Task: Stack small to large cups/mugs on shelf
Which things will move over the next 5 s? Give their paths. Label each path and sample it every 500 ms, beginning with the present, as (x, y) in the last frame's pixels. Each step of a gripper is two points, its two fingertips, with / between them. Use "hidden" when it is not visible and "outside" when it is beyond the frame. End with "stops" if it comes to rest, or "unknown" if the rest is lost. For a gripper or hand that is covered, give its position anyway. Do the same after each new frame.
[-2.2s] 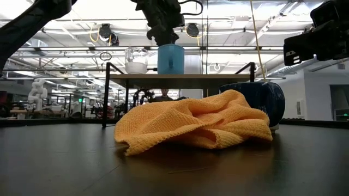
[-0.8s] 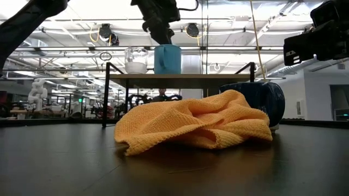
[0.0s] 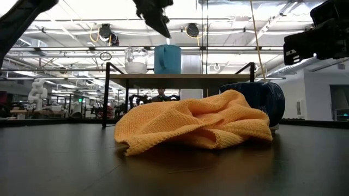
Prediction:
left gripper: (171, 38)/(166, 37) (159, 7)/(156, 7) outside outside (124, 6)/(107, 16) (116, 18)/(96, 33) (112, 23)/(92, 41) (100, 23)/(85, 44) (88, 29)/(78, 48) (87, 50)/(78, 62) (87, 55)/(78, 66)
right gripper: (284, 40)/(286, 63) (284, 39)/(286, 63) (284, 39)/(286, 63) (284, 39)/(286, 63) (284, 39)/(286, 63) (284, 39)/(286, 63) (284, 38)/(286, 63) (284, 36)/(285, 62) (284, 36)/(285, 62) (283, 36)/(285, 61) (278, 37)/(284, 61)

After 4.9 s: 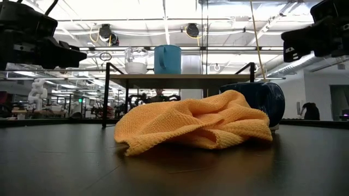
right gripper: (281, 36)/(285, 61) (264, 41)/(281, 60) (243, 38)/(263, 51) (243, 50)/(262, 58) (243, 60)/(261, 62) (243, 63)/(254, 59) (247, 73)/(236, 58) (244, 75)/(233, 59) (240, 76)/(231, 59) (240, 80)/(232, 62) (241, 91)/(230, 71)

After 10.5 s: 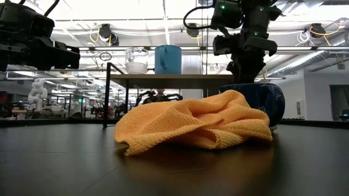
right gripper: (243, 96)/(227, 70) (242, 94)/(225, 69) (240, 93)/(224, 68) (240, 93)/(224, 68) (243, 100)/(228, 78) (246, 107)/(232, 89) (244, 102)/(236, 93) (243, 100)/(238, 96) stops

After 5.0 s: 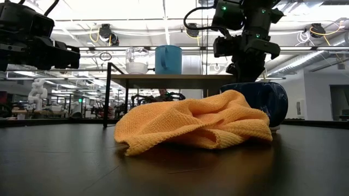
navy mug with beige base: (254, 107) (249, 97) (242, 86) (236, 74) (230, 63) (223, 49) (223, 38) (235, 21) (234, 24) (225, 40) (220, 49)
right gripper: (243, 100)/(239, 96) (239, 88)/(235, 85) (236, 77)/(232, 74) (233, 67)/(230, 64) (231, 56)/(228, 54) (227, 43)/(224, 41) (230, 31)/(227, 30) (244, 11)/(241, 11) (242, 16)/(239, 17) (232, 34)/(229, 34) (224, 43)/(223, 44)

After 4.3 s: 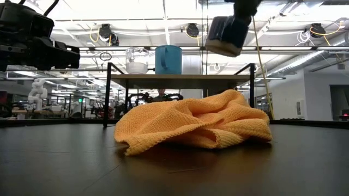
navy mug with beige base: (227, 36) (222, 45) (217, 54) (215, 56) (213, 58) (211, 60) stops
right gripper: (236, 30)/(232, 29) (228, 39)/(226, 40) (220, 48)/(219, 50) (218, 50)/(217, 52) (215, 51)/(214, 53) (213, 53)/(212, 55) (212, 55)/(211, 57) (211, 55)/(211, 57) (210, 51)/(211, 53) (217, 24)/(226, 23) (237, 16)/(249, 16)

